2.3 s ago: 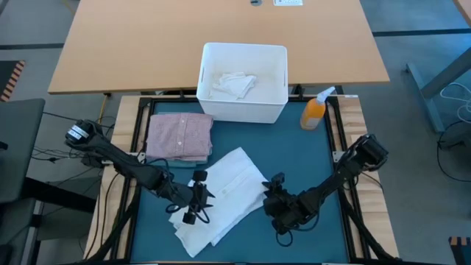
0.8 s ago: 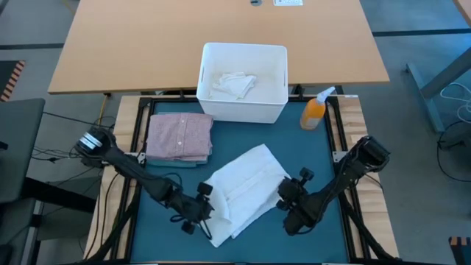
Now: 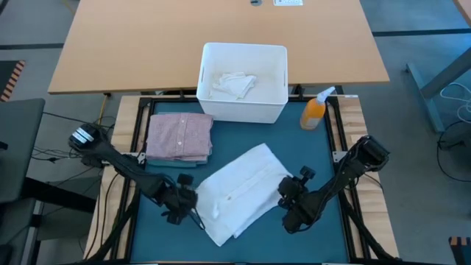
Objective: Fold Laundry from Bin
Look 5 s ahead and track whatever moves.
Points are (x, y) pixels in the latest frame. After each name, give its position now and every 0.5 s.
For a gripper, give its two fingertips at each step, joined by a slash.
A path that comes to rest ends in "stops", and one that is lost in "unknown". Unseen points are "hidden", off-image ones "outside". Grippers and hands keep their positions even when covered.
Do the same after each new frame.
white button-up shirt: (241, 194) (241, 194) (241, 194) (240, 195) (236, 197) (236, 197) (223, 203) (216, 203) stops
robot's left gripper: (194, 202)/(193, 204) (204, 196)/(204, 197) (234, 220)/(234, 221) (233, 225)/(233, 225) (223, 228)/(223, 228) (243, 218)/(243, 218) (219, 229)/(219, 229) (211, 223)/(211, 223) (216, 227)/(216, 227) (230, 222)/(230, 222) (250, 220)/(248, 227)
robot's right gripper: (287, 176)/(288, 175) (289, 180)/(291, 177) (297, 188)/(301, 179) (290, 178)/(295, 173) (283, 186)/(284, 183) (283, 177)/(284, 176) (279, 182)/(279, 181) (249, 185)/(249, 184) (261, 192)/(260, 191) (276, 218)/(276, 217) (270, 230)/(270, 230)

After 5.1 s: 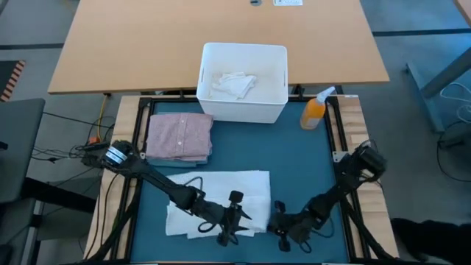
white button-up shirt: (217, 204) (210, 205) (202, 206) (194, 205) (189, 204) (190, 204) (192, 205) (199, 210) (205, 214) stops
robot's left gripper: (252, 220)/(249, 228) (235, 219)/(233, 227) (214, 223)/(212, 231) (209, 227)/(207, 237) (218, 235)/(215, 245) (227, 239)/(224, 248) (230, 242)/(230, 242) (235, 250)/(235, 250) (239, 259)/(239, 259) (241, 261)/(241, 261) (241, 262)/(241, 262)
robot's right gripper: (264, 230)/(264, 229) (262, 239)/(261, 238) (262, 215)/(261, 212) (255, 208)/(252, 201) (241, 211)/(238, 204) (240, 209)/(237, 204) (255, 213)/(252, 205) (262, 222)/(261, 216) (265, 238)/(262, 227) (258, 250)/(252, 235) (254, 250)/(248, 236)

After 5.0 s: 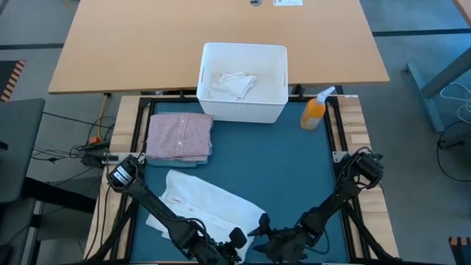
white button-up shirt: (205, 215) (205, 215) (205, 215) (205, 215) (205, 215) (206, 215) (206, 217) (208, 217) (220, 211) (231, 207) (235, 206)
robot's left gripper: (241, 262)/(241, 262) (241, 262)/(241, 262) (241, 262)/(241, 262) (241, 262)/(241, 262) (241, 262)/(241, 262) (241, 262)/(241, 262) (242, 264)/(242, 264) outside (233, 244)/(230, 249) (222, 222)/(222, 223) (222, 211)/(221, 211)
robot's right gripper: (254, 250)/(248, 236) (252, 249)/(246, 235) (249, 245)/(244, 231) (250, 244)/(246, 230) (251, 247)/(245, 234) (250, 243)/(244, 229) (247, 243)/(243, 231) (247, 236)/(246, 235) (258, 220)/(257, 219) (273, 210)/(273, 209) (274, 210)/(273, 207)

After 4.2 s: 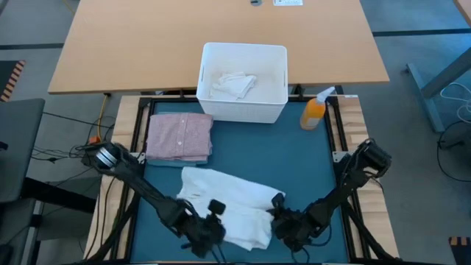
white button-up shirt: (228, 208) (232, 207) (236, 206) stops
robot's left gripper: (225, 231)/(224, 234) (221, 215)/(221, 216) (222, 209)/(222, 209) (222, 211)/(222, 211) (227, 219)/(227, 219) (239, 226)/(236, 233) (242, 224)/(238, 232) (241, 222)/(238, 230) (238, 223)/(235, 231) (234, 220)/(231, 228) (233, 223)/(231, 230)
robot's right gripper: (266, 215)/(265, 213) (273, 207)/(272, 206) (281, 214)/(279, 208) (300, 230)/(298, 219) (305, 244)/(307, 234) (296, 246)/(299, 236) (285, 257)/(285, 245) (280, 262)/(278, 250) (274, 253)/(272, 242) (278, 251)/(277, 241) (287, 255)/(286, 244)

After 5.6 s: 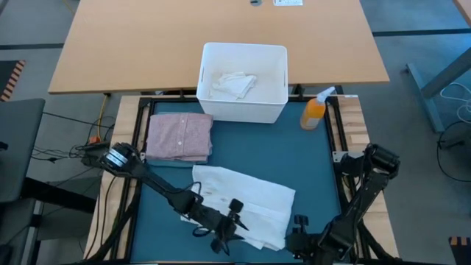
white button-up shirt: (238, 207) (238, 207) (238, 207) (238, 207) (238, 207) (241, 214) (244, 220) stops
robot's left gripper: (248, 231)/(244, 239) (278, 243)/(274, 250) (280, 247)/(276, 253) (276, 240)/(273, 247) (276, 246)/(276, 247) (274, 261)/(274, 261) outside outside (264, 241)/(263, 248) (257, 234)/(257, 241) (250, 224)/(251, 232)
robot's right gripper: (286, 250)/(285, 240) (298, 251)/(298, 241) (300, 249)/(301, 239) (294, 248)/(295, 238) (288, 249)/(289, 239) (287, 253)/(287, 242) outside/(297, 255) (295, 264)/(291, 253) (293, 264)/(287, 252) (288, 261)/(284, 252) (288, 259)/(287, 257)

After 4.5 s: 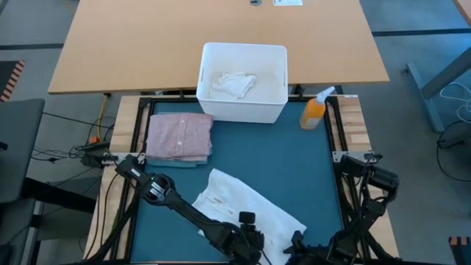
white button-up shirt: (245, 222) (245, 221) (244, 220) (238, 218) (239, 217) (243, 217) (247, 217) (244, 215) (243, 212) (242, 211) (240, 209)
robot's left gripper: (257, 234)/(257, 241) (250, 224)/(251, 232) (249, 226)/(250, 232) (240, 221)/(241, 228) (226, 216)/(228, 222) (244, 223)/(246, 230) (241, 219)/(242, 226) (214, 206)/(217, 212) stops
robot's right gripper: (288, 261)/(284, 252) (288, 259)/(287, 257) (267, 238)/(267, 236) (256, 229)/(255, 227) (258, 229)/(257, 227) (256, 225)/(255, 223) (260, 221)/(260, 219) (258, 218)/(257, 216) (249, 212)/(249, 210) (234, 195)/(233, 194) (223, 189)/(222, 188)

